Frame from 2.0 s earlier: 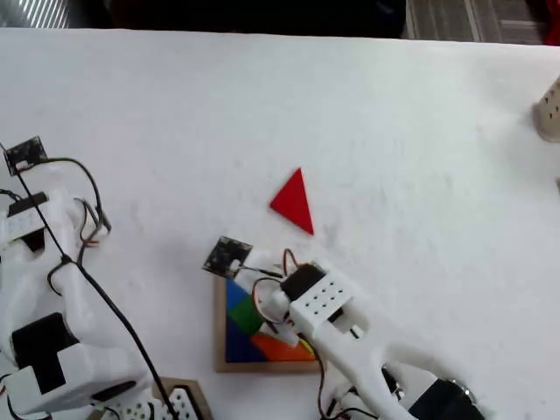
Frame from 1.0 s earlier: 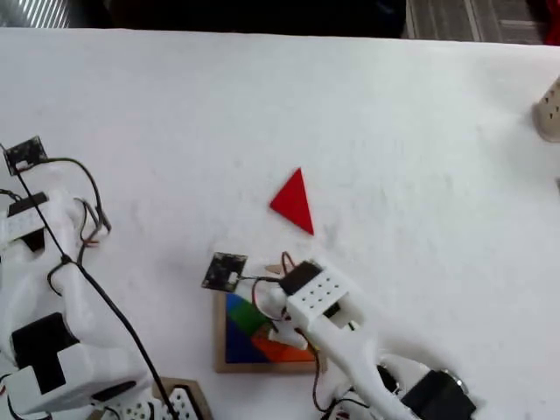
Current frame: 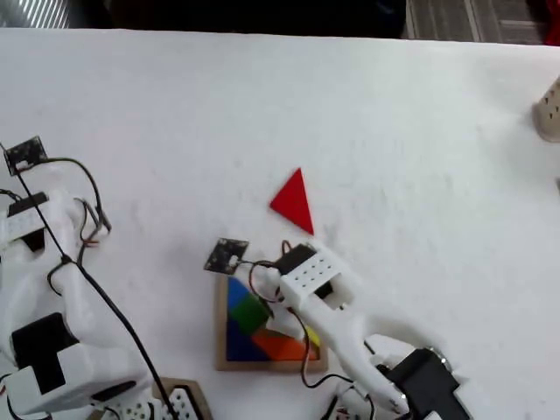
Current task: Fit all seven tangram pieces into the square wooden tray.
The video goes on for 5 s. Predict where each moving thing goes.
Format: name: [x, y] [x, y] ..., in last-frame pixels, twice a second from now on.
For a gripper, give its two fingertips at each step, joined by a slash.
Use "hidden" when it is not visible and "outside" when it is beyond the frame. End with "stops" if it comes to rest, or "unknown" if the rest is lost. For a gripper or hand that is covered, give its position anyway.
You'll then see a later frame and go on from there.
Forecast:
yellow triangle piece: [303, 314] [303, 316] [310, 321] [315, 324] [310, 316] [303, 303] [297, 299] [297, 299] [297, 299] [305, 309] [313, 319]
square wooden tray: [272, 318] [272, 318] [283, 321] [290, 323] stops
right gripper: [300, 339]/[318, 308] [300, 333]/[320, 307] [315, 329]/[333, 307] [329, 336]/[346, 308] [326, 337]/[344, 291] [315, 329]/[337, 262] [305, 333]/[342, 273] [292, 326]/[338, 276] [291, 337]/[333, 285] [294, 332]/[333, 287] [297, 327]/[334, 290]

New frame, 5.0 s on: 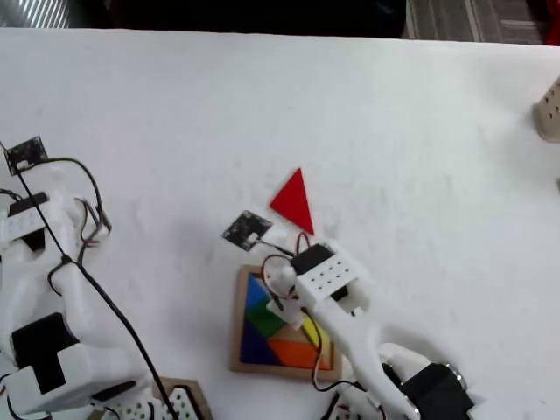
yellow triangle piece: [313, 319] [315, 322] [316, 324] [314, 322] [313, 320] [306, 308] [302, 302] stops
right gripper: [297, 327]/[334, 290] [302, 321]/[338, 288] [309, 319]/[342, 286] [319, 336]/[346, 284] [329, 354]/[350, 282] [324, 345]/[346, 283] [315, 338]/[349, 278] [306, 339]/[346, 278] [305, 339]/[346, 279] [308, 335]/[351, 275] [301, 334]/[341, 278]

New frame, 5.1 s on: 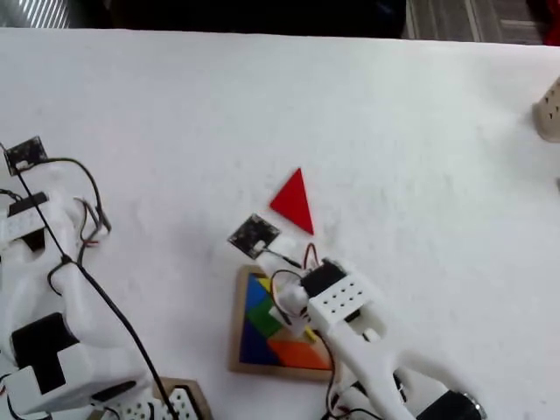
yellow triangle piece: [297, 300] [297, 300] [299, 299] [331, 291] [353, 275] [364, 267] [368, 267] stops
square wooden tray: [290, 323] [290, 323] [290, 323] [299, 309] [320, 296] [330, 291] stops
right gripper: [299, 333]/[339, 279] [290, 332]/[328, 284] [293, 334]/[329, 287] [313, 304]/[354, 271] [340, 286]/[382, 259] [368, 273]/[406, 253] [394, 266]/[426, 254] [409, 270]/[431, 261] [396, 268]/[421, 259] [349, 304]/[382, 285] [335, 302]/[373, 282]

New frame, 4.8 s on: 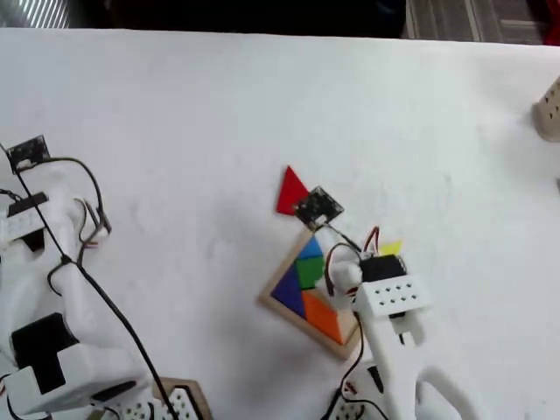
yellow triangle piece: [371, 265] [364, 268] [364, 268] [364, 268] [364, 268] [365, 269] [365, 270] [361, 272] [348, 280] stops
right gripper: [339, 309]/[374, 290] [331, 291]/[372, 271] [336, 255]/[382, 240] [334, 292]/[378, 273] [331, 288]/[374, 269] [356, 267]/[404, 256] [396, 254]/[434, 251] [396, 267]/[423, 263] [387, 305]/[409, 297] [373, 317]/[395, 307] [359, 319]/[381, 307]

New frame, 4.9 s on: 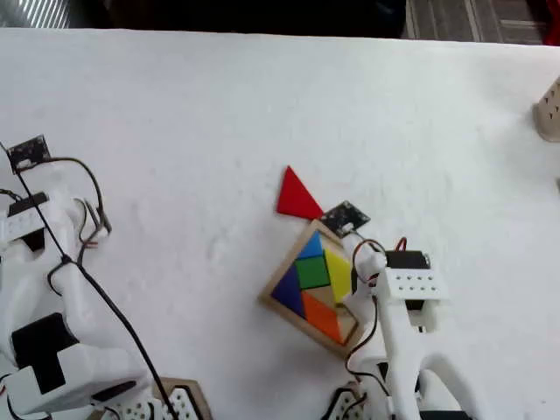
yellow triangle piece: [347, 280] [347, 266] [347, 265] [343, 259] stops
right gripper: [361, 321]/[383, 310] [350, 312]/[373, 298] [347, 305]/[370, 294] [340, 306]/[363, 293] [323, 282]/[349, 269] [298, 241]/[327, 226] [279, 213]/[313, 196] [275, 208]/[314, 190] [271, 216]/[313, 192] stops

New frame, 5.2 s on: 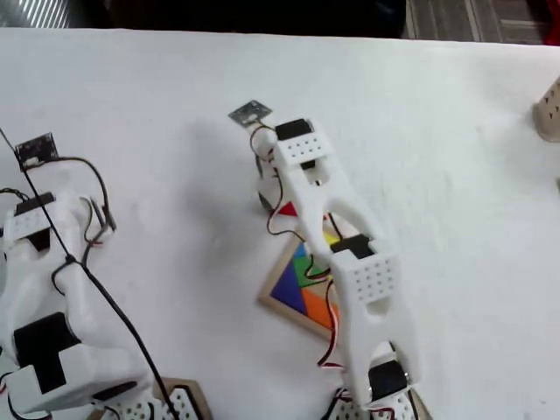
red triangle piece: [298, 199] [309, 194] [329, 222] [339, 251] [346, 278] [348, 275] [348, 275] [343, 281] [334, 284] stops
right gripper: [274, 215]/[312, 194] [284, 210]/[320, 189] [301, 236]/[339, 215] [314, 272]/[352, 249] [326, 309]/[362, 283] [347, 284]/[376, 270] [367, 285]/[391, 276] [365, 304]/[388, 292] [355, 320]/[378, 307] [348, 292]/[374, 282] [322, 283]/[348, 270]

